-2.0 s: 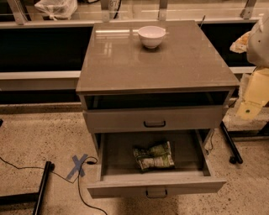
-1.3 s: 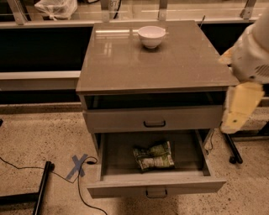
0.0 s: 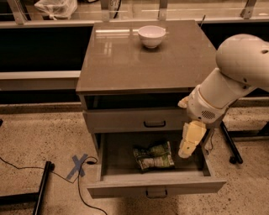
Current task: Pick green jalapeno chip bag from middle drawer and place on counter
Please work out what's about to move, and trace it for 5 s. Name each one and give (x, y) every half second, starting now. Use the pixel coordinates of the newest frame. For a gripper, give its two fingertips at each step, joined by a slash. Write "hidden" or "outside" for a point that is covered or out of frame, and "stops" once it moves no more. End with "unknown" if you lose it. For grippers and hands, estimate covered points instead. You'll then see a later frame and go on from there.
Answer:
robot gripper with yellow fingers: (182, 156)/(179, 105) (179, 158)/(183, 114) (179, 159)/(185, 117) (175, 158)/(183, 123) (171, 159)/(179, 133) (169, 165)/(177, 139) (164, 170)/(172, 146) (163, 170)/(172, 148) (162, 170)/(171, 150) (162, 168)/(170, 153) (166, 162)/(168, 155)

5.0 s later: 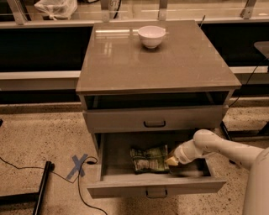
robot gripper with yellow fingers: (166, 162)/(168, 155) (164, 160)/(166, 154) (163, 157)/(164, 153) (164, 161)/(166, 153) (161, 170)/(167, 148) (160, 172)/(168, 147) (160, 172)/(168, 148) (158, 172)/(167, 151) (159, 168)/(164, 156) (160, 164)/(162, 159) (160, 163)/(162, 158)

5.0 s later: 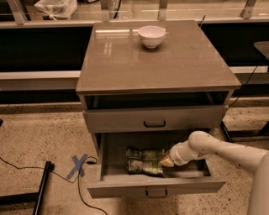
robot gripper with yellow fingers: (160, 163)/(162, 158) (160, 162)/(161, 157) (157, 164)/(160, 154) (155, 169)/(160, 148) (153, 171)/(159, 147) (151, 171)/(156, 147) (148, 174)/(154, 146) (146, 175)/(152, 147) (145, 175)/(150, 148) (146, 174)/(150, 152) (146, 173)/(149, 156)

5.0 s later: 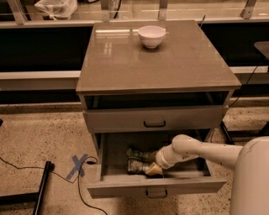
green jalapeno chip bag: (145, 162) (145, 160) (148, 156) (157, 147) (168, 142) (175, 132) (178, 116) (176, 96) (174, 76) (174, 62) (181, 60)
robot gripper with yellow fingers: (146, 173)/(149, 156) (148, 167)/(150, 158) (153, 159)/(156, 154) (165, 151)/(167, 144) (180, 145)/(181, 137) (189, 136)/(189, 126) (192, 118)/(192, 107) (190, 96)/(191, 86) (188, 74)/(190, 64) (185, 60)/(189, 51) (190, 57)/(194, 50)

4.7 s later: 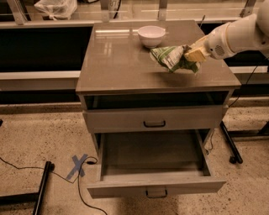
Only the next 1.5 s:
green jalapeno chip bag: (175, 58) (183, 60) (187, 62) (189, 63)
robot gripper with yellow fingers: (185, 56)/(189, 48) (193, 58)/(196, 50) (198, 63)/(209, 46) (201, 70)/(223, 39)

